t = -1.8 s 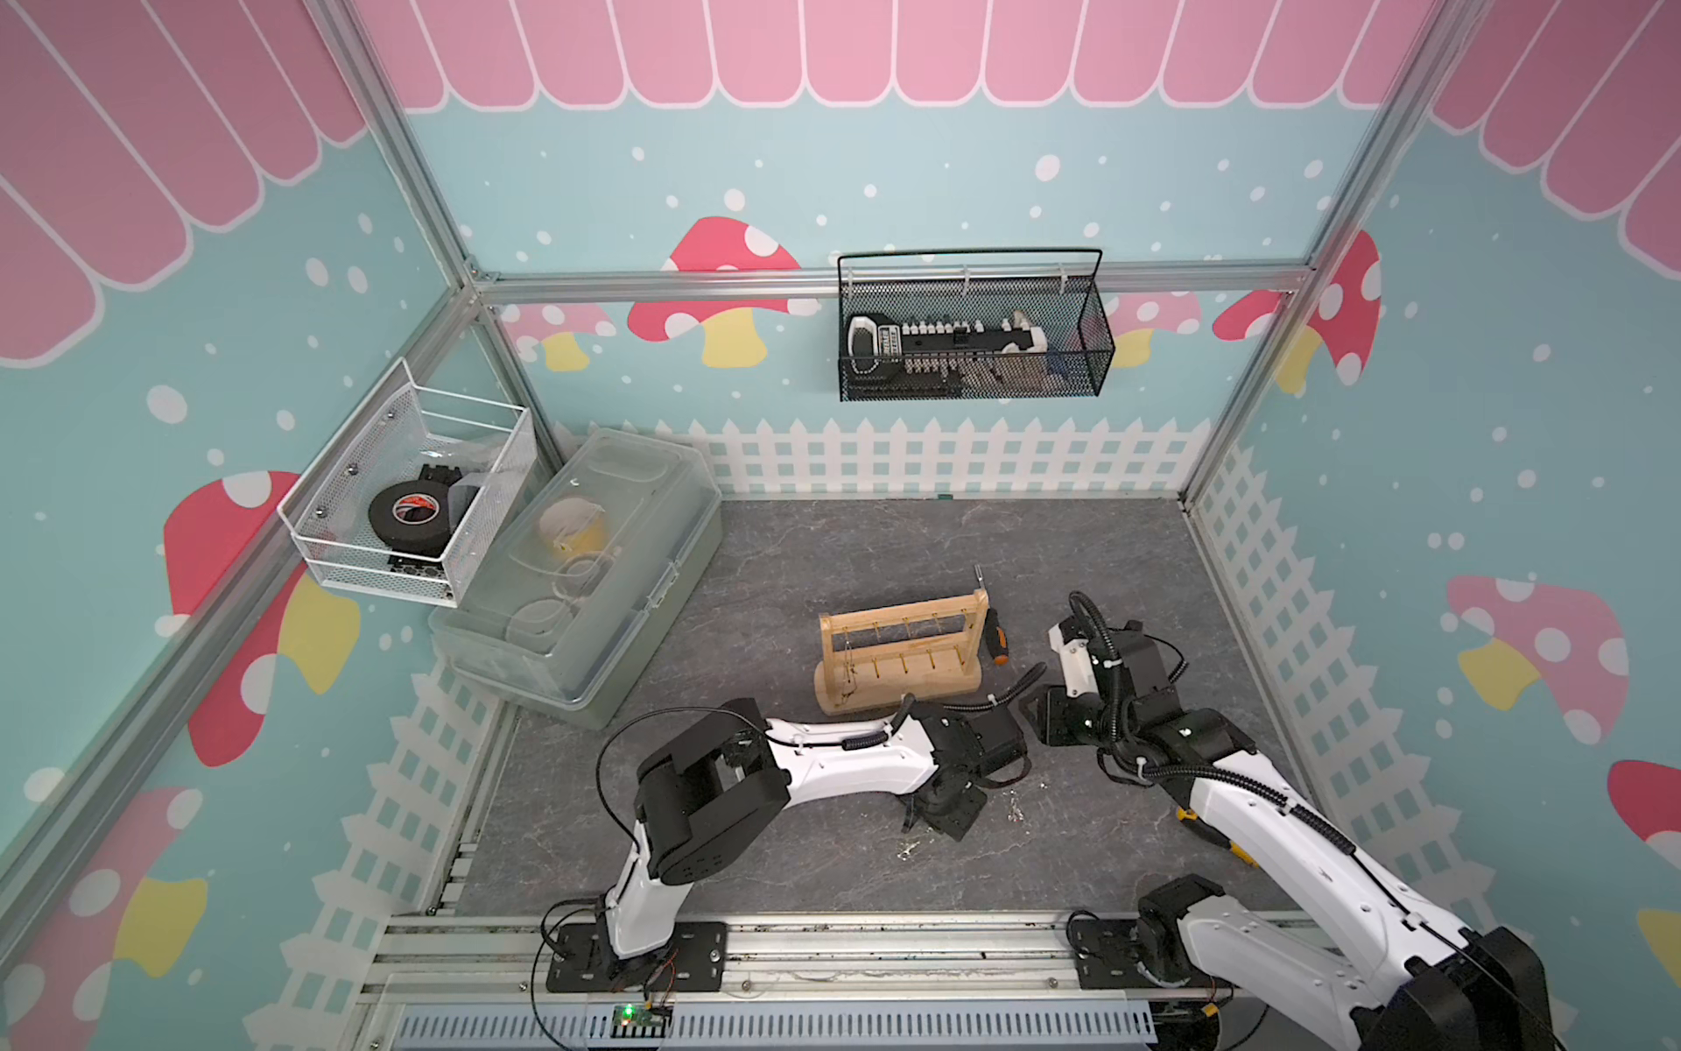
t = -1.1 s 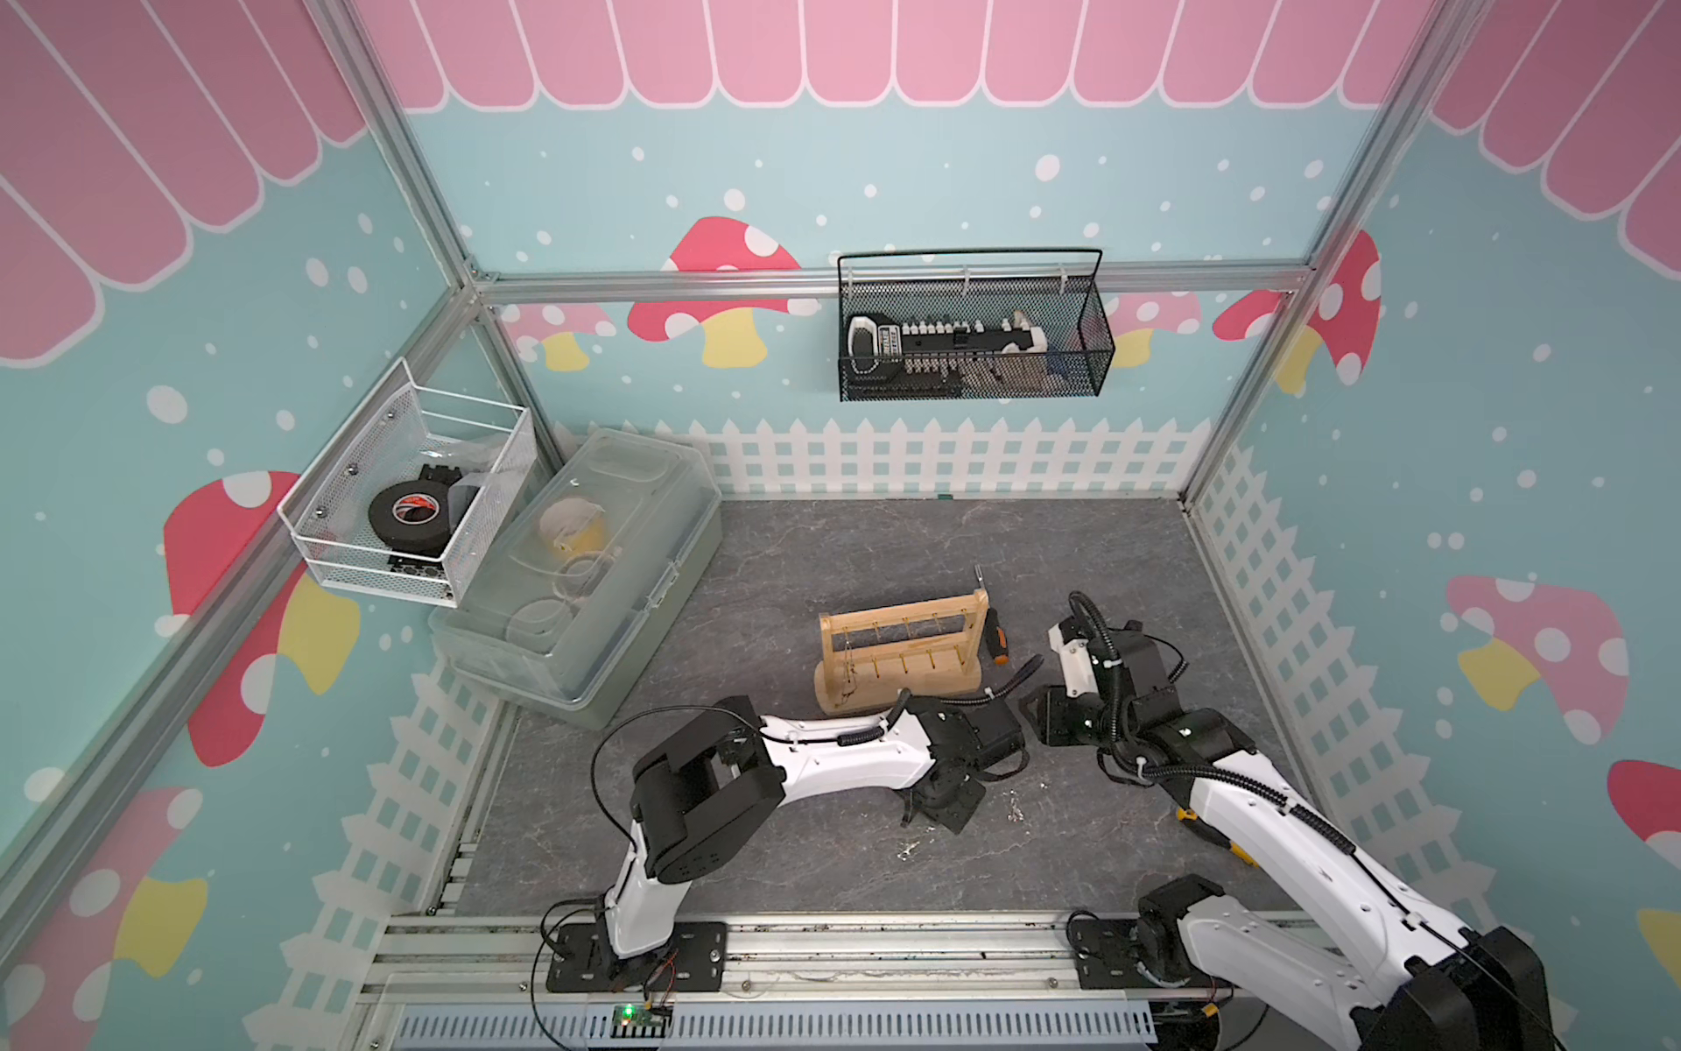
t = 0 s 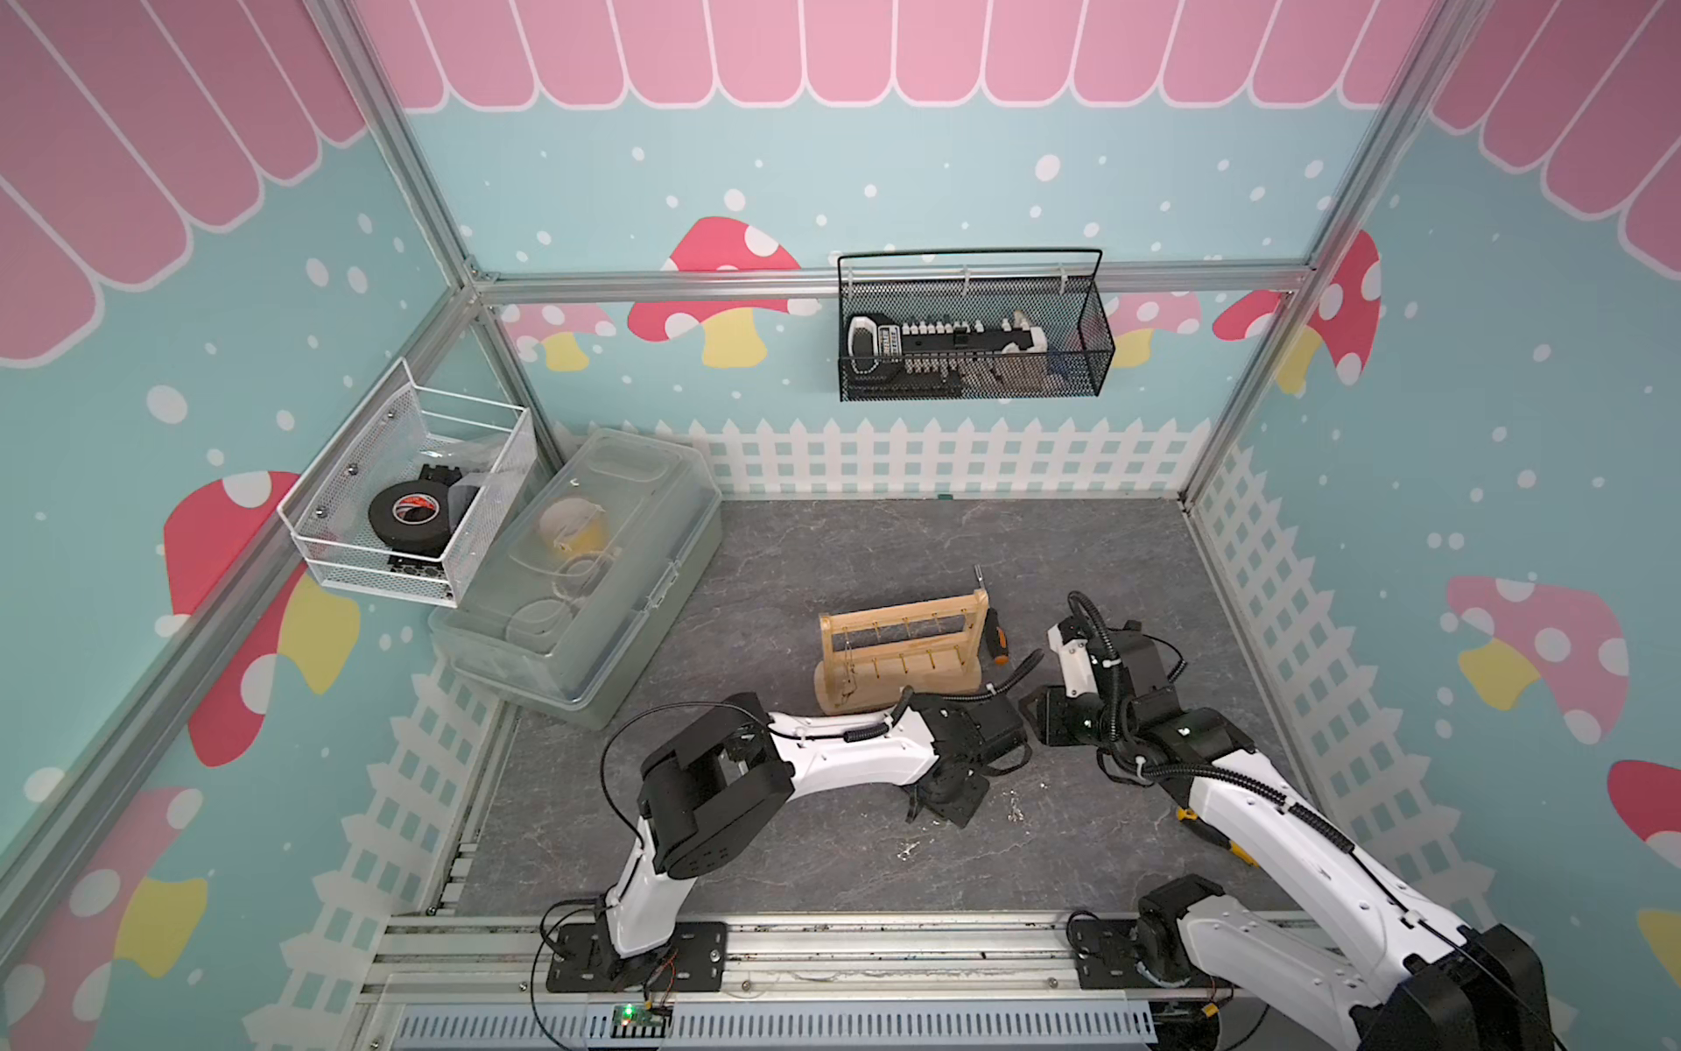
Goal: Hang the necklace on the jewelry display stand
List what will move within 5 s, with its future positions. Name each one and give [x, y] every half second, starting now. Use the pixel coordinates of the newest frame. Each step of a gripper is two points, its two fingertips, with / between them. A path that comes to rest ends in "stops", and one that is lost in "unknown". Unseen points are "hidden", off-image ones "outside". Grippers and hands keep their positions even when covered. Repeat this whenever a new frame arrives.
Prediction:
robot's left gripper: [943, 798]/[947, 802] [929, 791]/[930, 792] [909, 784]/[923, 793] [902, 814]/[923, 828] [903, 817]/[923, 831] [906, 834]/[922, 846] [896, 795]/[914, 806] [901, 768]/[917, 777] [896, 745]/[914, 754] [879, 797]/[895, 804] [889, 798]/[909, 808]
robot's right gripper: [1020, 704]/[1041, 704] [1021, 704]/[1042, 704] [1021, 705]/[1042, 705] [1021, 705]/[1042, 705] [1020, 707]/[1040, 706] [1019, 707]/[1040, 707] [1019, 707]/[1040, 707] [976, 735]/[992, 729] [936, 757]/[948, 748] [954, 743]/[969, 738] [960, 736]/[975, 732]

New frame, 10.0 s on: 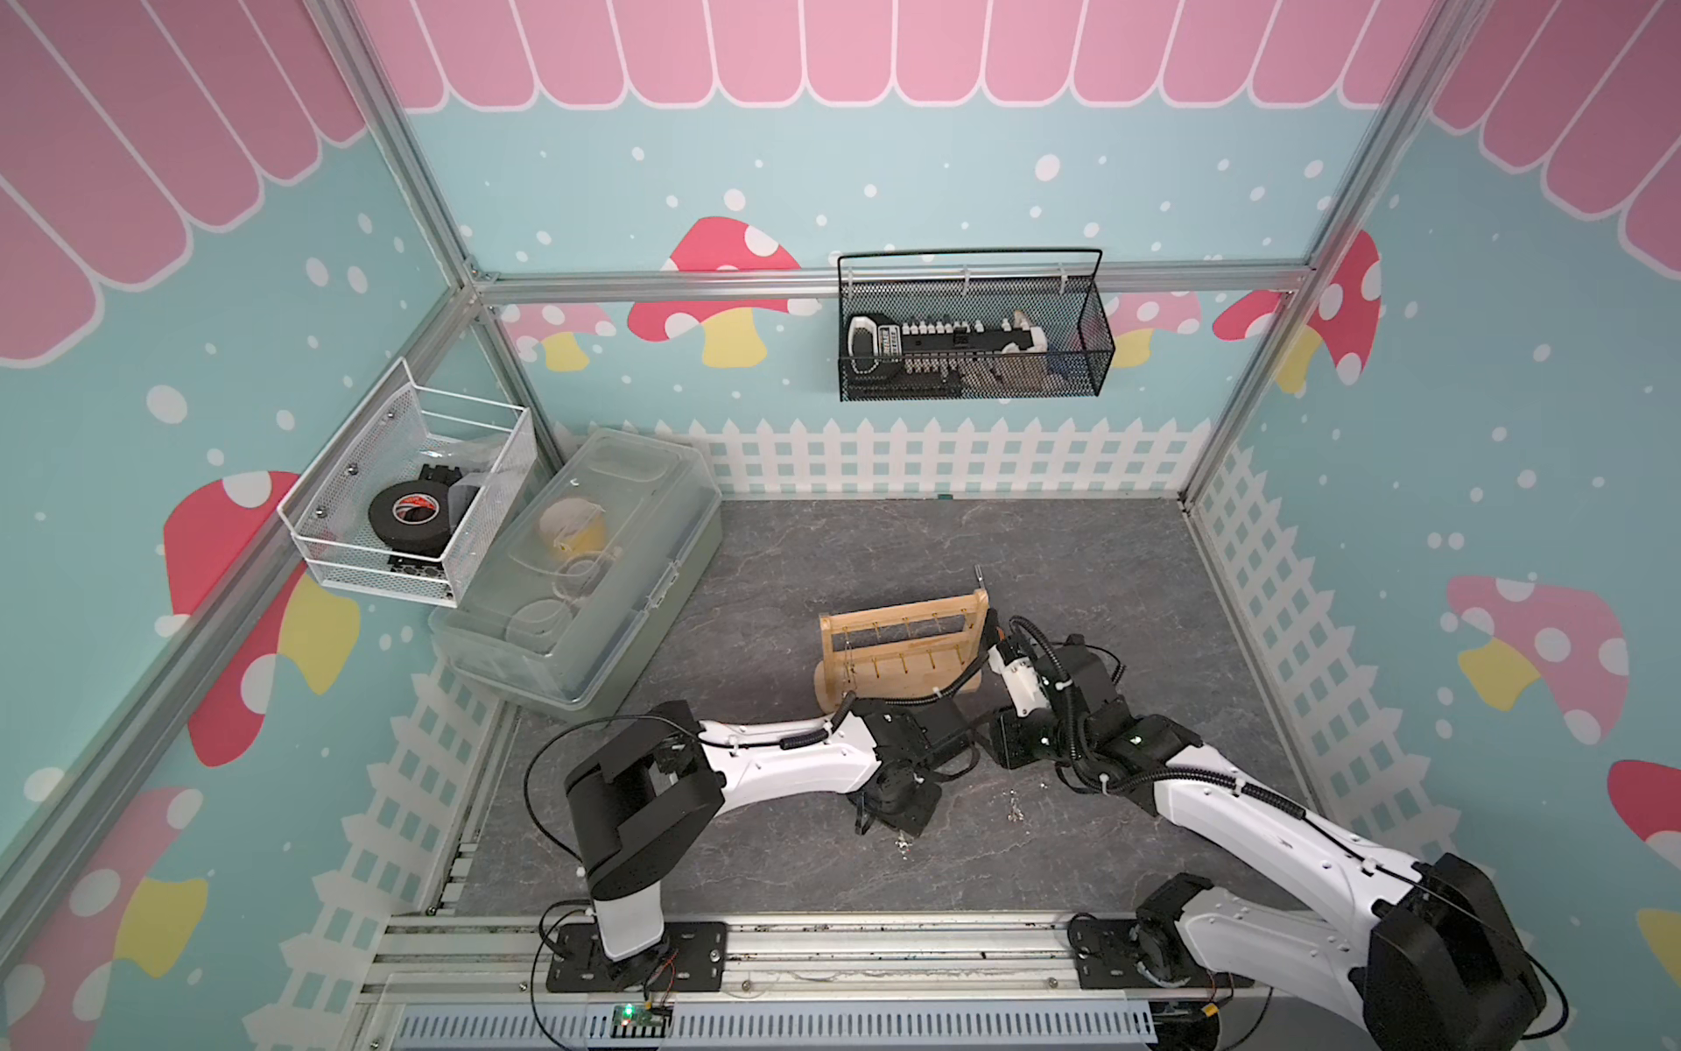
robot's left gripper: [901, 815]/[902, 815] [901, 807]/[902, 808] [902, 785]/[903, 785] [899, 723]/[901, 723] [892, 665]/[893, 665] [890, 664]/[890, 664] [893, 663]/[895, 663] [893, 662]/[894, 663] [893, 662]/[895, 663] [883, 655]/[884, 655] [856, 664]/[865, 667]
robot's right gripper: [968, 728]/[986, 723] [968, 728]/[986, 723] [963, 729]/[981, 723] [934, 735]/[953, 722] [915, 735]/[930, 711] [900, 718]/[914, 690] [882, 699]/[892, 677] [879, 696]/[880, 691] [878, 692]/[879, 690] [886, 695]/[886, 694] [897, 659]/[897, 659]

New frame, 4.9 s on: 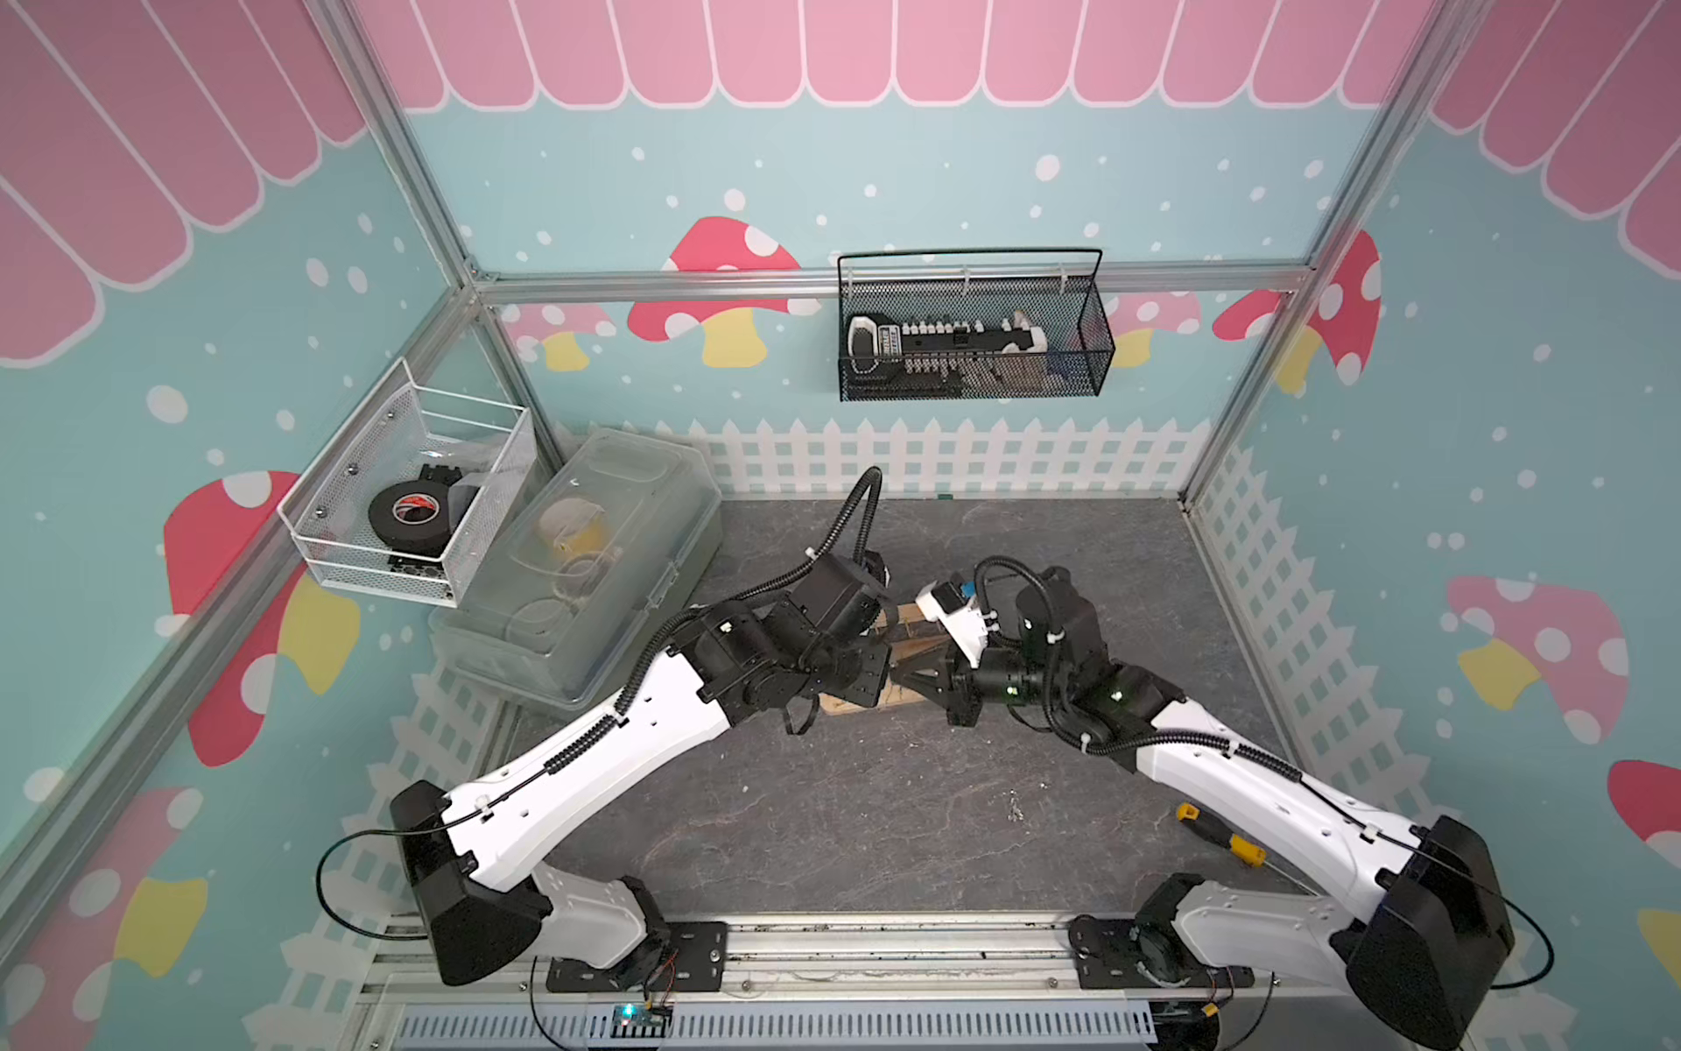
robot's left gripper: [867, 659]/[876, 662] [867, 683]/[884, 687] [890, 686]/[909, 693] [896, 674]/[917, 685] stops
robot's right gripper: [892, 673]/[893, 672] [928, 673]/[928, 673] [934, 672]/[935, 672] [927, 675]/[928, 675] [921, 672]/[922, 671] stops

